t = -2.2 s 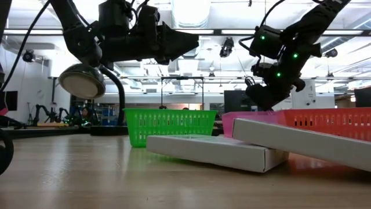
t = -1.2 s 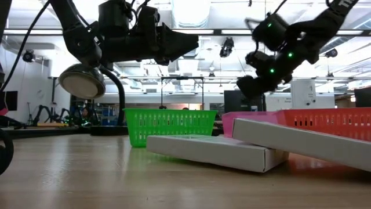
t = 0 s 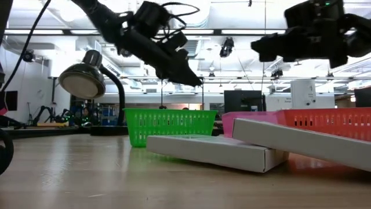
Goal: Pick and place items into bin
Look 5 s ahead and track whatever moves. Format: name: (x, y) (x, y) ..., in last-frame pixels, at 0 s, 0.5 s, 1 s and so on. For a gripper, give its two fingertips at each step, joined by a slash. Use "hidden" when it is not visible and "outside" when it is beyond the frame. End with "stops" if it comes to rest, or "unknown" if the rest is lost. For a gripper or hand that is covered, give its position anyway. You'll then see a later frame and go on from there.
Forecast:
coiled black cable: hidden hidden hidden hidden hidden hidden hidden hidden (213, 74) (215, 66) (217, 58)
robot's left gripper: (194, 84)/(199, 83) (186, 94)/(192, 93) (182, 114)/(190, 113) (184, 124)/(192, 123) (184, 132)/(192, 130) (188, 133)/(192, 133) (190, 127)/(190, 127) (193, 100)/(193, 100) (207, 72)/(207, 72) (208, 60)/(208, 60) (211, 49)/(211, 49)
robot's right gripper: (254, 44)/(250, 45) (263, 40)/(258, 42) (263, 40)/(258, 41) (263, 40)/(258, 42) (263, 41)/(259, 42) (263, 41)/(259, 42) (263, 41)/(259, 42) (261, 45)/(258, 46) (251, 59)/(246, 61) (234, 55)/(234, 58) (229, 60)/(231, 62)

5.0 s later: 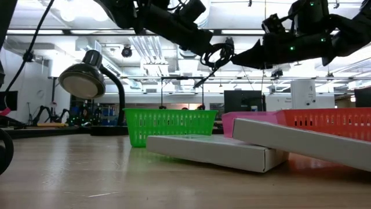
coiled black cable: (217, 58) (217, 56) (216, 53) (220, 52) (223, 59) (226, 66) (238, 81) (253, 93) (265, 99) hidden hidden
robot's left gripper: (211, 49)/(211, 49) (212, 47)/(212, 47) (211, 43)/(211, 43) (215, 41)/(215, 41) (217, 40)/(217, 40) (215, 44)/(219, 46) (209, 51)/(214, 55) (209, 51)/(214, 55) (208, 51)/(214, 55) (208, 52)/(214, 55) (206, 64)/(210, 68)
robot's right gripper: (229, 60)/(231, 62) (230, 51)/(229, 56) (230, 47)/(229, 53) (230, 50)/(229, 55) (230, 54)/(230, 55) (231, 63)/(231, 63) (243, 84)/(243, 84) (261, 94)/(261, 94) (269, 99)/(269, 99) (267, 99)/(270, 98) (262, 93)/(266, 93)

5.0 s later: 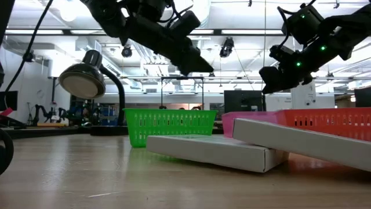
black cable bundle with red strap: (3, 150) (3, 150) (3, 150) (3, 150) (4, 150) (5, 150) (6, 150) (7, 107) (8, 65) (42, 18) (116, 15)
robot's left gripper: (206, 64)/(210, 68) (192, 60)/(194, 62) (145, 24)/(129, 0) outside (38, 52)/(12, 19) outside outside outside outside outside outside

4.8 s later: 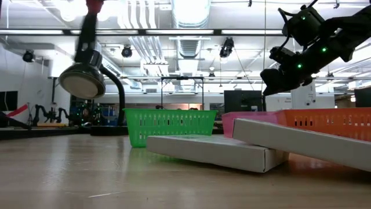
black cable bundle with red strap: (93, 10) (151, 22) (169, 20) (178, 23) (180, 27) (181, 30) (186, 31) (188, 30) (201, 44) (218, 61) (234, 78)
robot's left gripper: outside outside outside outside (186, 2)/(186, 2) (187, 4)/(187, 4) (194, 7)/(194, 7) (195, 3)/(195, 3) (193, 5)/(194, 6) (184, 17)/(189, 19) (180, 20)/(185, 24)
robot's right gripper: (263, 95)/(266, 95) (254, 90)/(257, 90) (238, 55)/(236, 55) (232, 47)/(223, 46) (189, 46)/(182, 47) (181, 41)/(173, 42) (180, 39)/(172, 40) (177, 38)/(174, 39) (175, 42)/(175, 43) (181, 74)/(181, 74) (230, 93)/(230, 93)

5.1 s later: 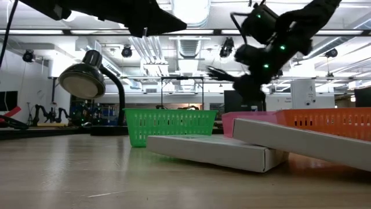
black cable bundle with red strap: (238, 81) (248, 88) (258, 94) hidden hidden hidden hidden hidden hidden hidden hidden
robot's left gripper: (180, 22)/(185, 25) (178, 25)/(183, 29) (175, 32)/(180, 38) (173, 28)/(179, 33) (172, 28)/(177, 33) (174, 28)/(178, 31) (164, 6)/(163, 7) outside outside outside outside
robot's right gripper: (243, 92)/(243, 92) (261, 98)/(262, 98) (263, 102)/(266, 100) (260, 103)/(266, 99) (244, 95)/(248, 92) (225, 51)/(222, 51) outside/(244, 1) outside outside outside (323, 6)/(282, 29)

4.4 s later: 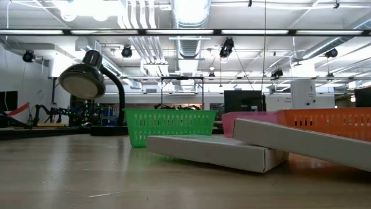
white box with product picture: (307, 144) (307, 144) (307, 144) (308, 144) (309, 144) (309, 142) (306, 131) (303, 120) (266, 81) (220, 35) (191, 46)
flat white box: (217, 152) (217, 152) (217, 152) (215, 152) (210, 152) (204, 152) (197, 153) (190, 154) stops
robot's right gripper: outside outside/(276, 14) (317, 76)/(283, 78) (329, 156)/(301, 125) (324, 173)/(305, 135) (325, 173)/(305, 137) (316, 155)/(310, 145) (315, 118)/(310, 112) (293, 44)/(289, 44) (228, 5)/(227, 4) (192, 37)/(192, 34)

